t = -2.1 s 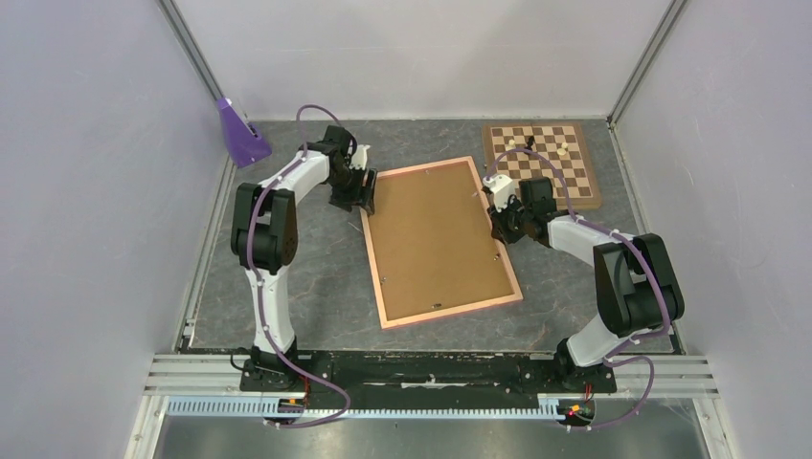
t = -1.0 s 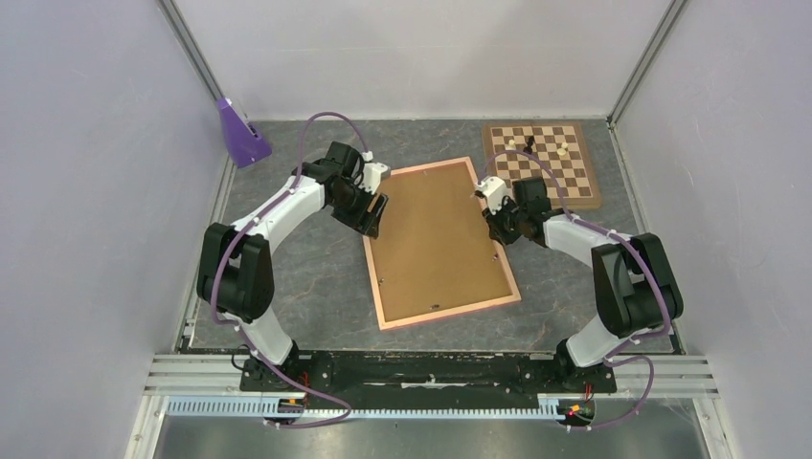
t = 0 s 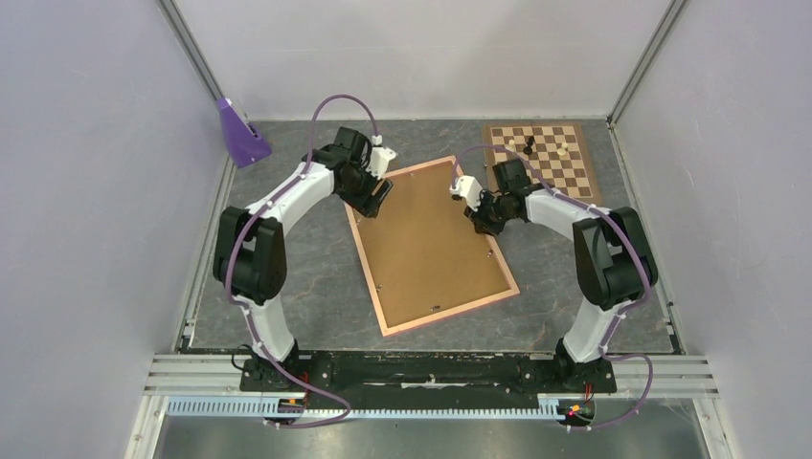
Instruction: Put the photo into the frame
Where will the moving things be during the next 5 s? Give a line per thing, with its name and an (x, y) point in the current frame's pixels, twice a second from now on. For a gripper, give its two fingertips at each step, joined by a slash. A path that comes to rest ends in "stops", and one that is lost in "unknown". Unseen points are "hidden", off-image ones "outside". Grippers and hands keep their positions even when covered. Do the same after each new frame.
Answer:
pink wooden picture frame: (424, 241) (424, 241) (424, 241) (424, 241) (423, 242) (423, 245) (393, 245) stops
robot's left gripper: (358, 201)/(376, 215) (370, 166)/(388, 181) (376, 166)/(391, 181) (383, 172)/(390, 178) (383, 177)/(383, 177) (359, 201)/(359, 201) (313, 224)/(313, 224) (306, 232)/(306, 232) (313, 248)/(313, 248) (306, 246)/(316, 244) (299, 219)/(313, 218)
robot's right gripper: (476, 230)/(478, 226) (478, 225)/(484, 217) (482, 236)/(486, 230) (484, 238)/(488, 233) (485, 237)/(488, 232) (489, 235)/(493, 230) (486, 239)/(495, 227) (468, 247)/(477, 231) (468, 248)/(477, 232) (463, 242)/(472, 226) (459, 245)/(468, 229)

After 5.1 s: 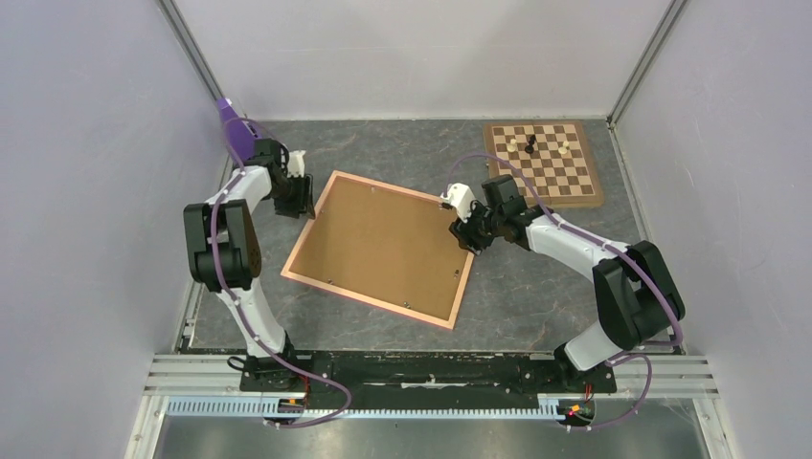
pink wooden picture frame: (387, 245) (387, 245) (389, 250) (396, 259) (402, 266) stops
robot's left gripper: (301, 216)/(315, 216) (311, 220)/(315, 220) (312, 227)/(315, 227) (314, 247)/(317, 246) (320, 255)/(323, 255) stops
robot's right gripper: (460, 245)/(468, 230) (464, 249)/(472, 234) (470, 251)/(478, 236) (479, 252)/(488, 237) (476, 255)/(488, 239) (477, 273)/(491, 253) (481, 269)/(493, 255) (481, 262)/(489, 255) (472, 234)/(479, 229) (469, 230)/(484, 217) (479, 255)/(494, 241)

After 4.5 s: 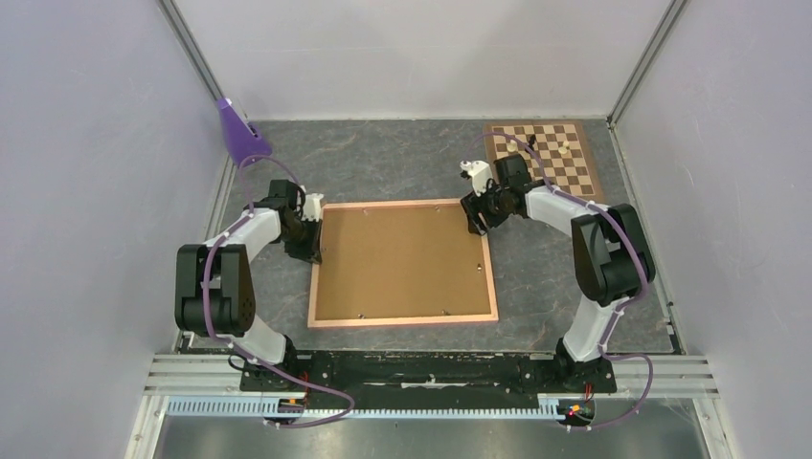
robot's left gripper: (316, 261)/(320, 261) (317, 260)/(320, 260) (306, 254)/(331, 257) (304, 235)/(330, 239) (302, 239)/(329, 243) (303, 235)/(326, 238) stops
robot's right gripper: (469, 230)/(484, 217) (478, 253)/(494, 239) (479, 256)/(487, 249) (466, 228)/(478, 215) (465, 234)/(481, 219) (466, 237)/(481, 224) (468, 235)/(481, 225) (474, 232)/(482, 225) stops

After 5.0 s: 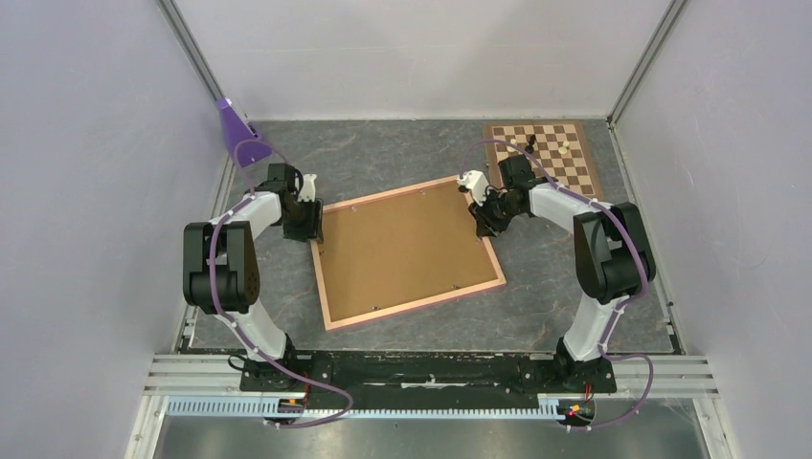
robot's left gripper: (306, 240)/(321, 240) (303, 239)/(323, 239) (298, 226)/(324, 227) (329, 218)/(355, 231) (389, 236)/(406, 262) (419, 251)/(431, 279) (412, 282)/(418, 306) (411, 290)/(417, 312) (411, 297)/(415, 313) (413, 302)/(416, 314) (414, 306)/(414, 306)
robot's right gripper: (479, 233)/(483, 227) (478, 236)/(484, 224) (475, 232)/(486, 214) (482, 228)/(504, 203) (502, 239)/(530, 217) (504, 249)/(531, 227) (500, 251)/(525, 230) (511, 242)/(539, 224) (514, 243)/(543, 226) stops

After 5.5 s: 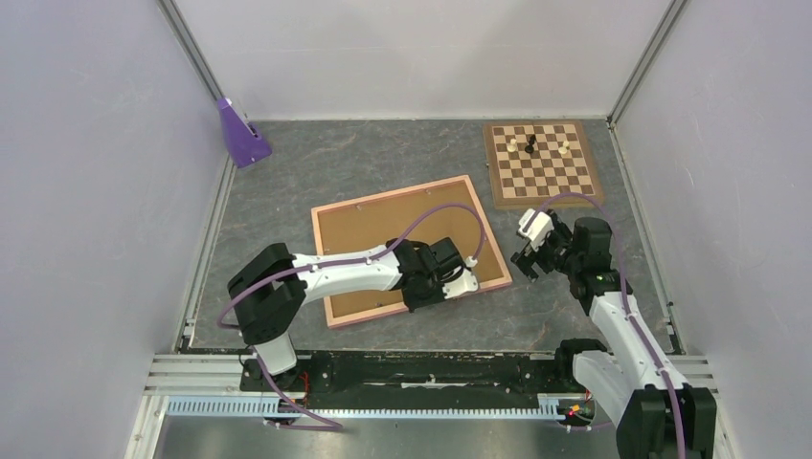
pink wooden picture frame: (406, 249) (420, 242) (422, 241) (424, 242) (425, 243) (424, 241) (420, 235) (410, 218) (403, 209) (400, 207) (398, 203)
robot's left gripper: (418, 303)/(418, 303) (437, 291)/(437, 291) (437, 291)/(437, 291) (438, 291)/(438, 291) (439, 293)/(439, 293) (439, 289)/(440, 291) (433, 254)/(442, 284) (417, 209)/(425, 246) (403, 181)/(408, 221) stops
robot's right gripper: (513, 258)/(534, 230) (508, 271)/(520, 238) (509, 281)/(516, 247) (510, 281)/(516, 250) (505, 274)/(510, 250) (505, 266)/(507, 254) (500, 259)/(502, 246) (486, 235)/(490, 221) (476, 229)/(479, 216) (472, 228)/(475, 216) (470, 223)/(474, 212)

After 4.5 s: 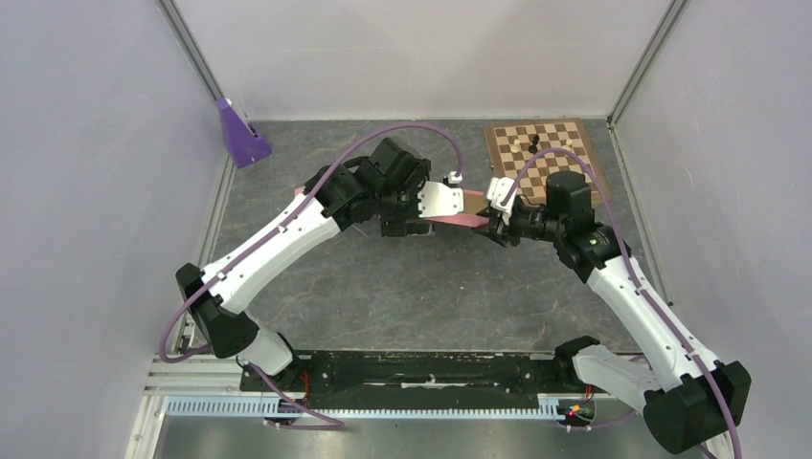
robot's left gripper: (405, 183)/(407, 222) (405, 184)/(407, 222) (403, 194)/(402, 201) (397, 197)/(396, 205) (385, 203)/(384, 212) (379, 208)/(378, 218) (387, 206)/(385, 215) (394, 201)/(392, 210) (392, 202)/(391, 211) (390, 198)/(389, 209) (344, 147)/(357, 184)
robot's right gripper: (472, 227)/(476, 215) (470, 223)/(474, 212) (470, 218)/(474, 208) (462, 213)/(476, 179) (461, 200)/(478, 164) (472, 202)/(489, 165) (473, 220)/(485, 181) (471, 229)/(480, 195) (470, 223)/(473, 209) (468, 220)/(470, 211) (471, 215)/(474, 206)

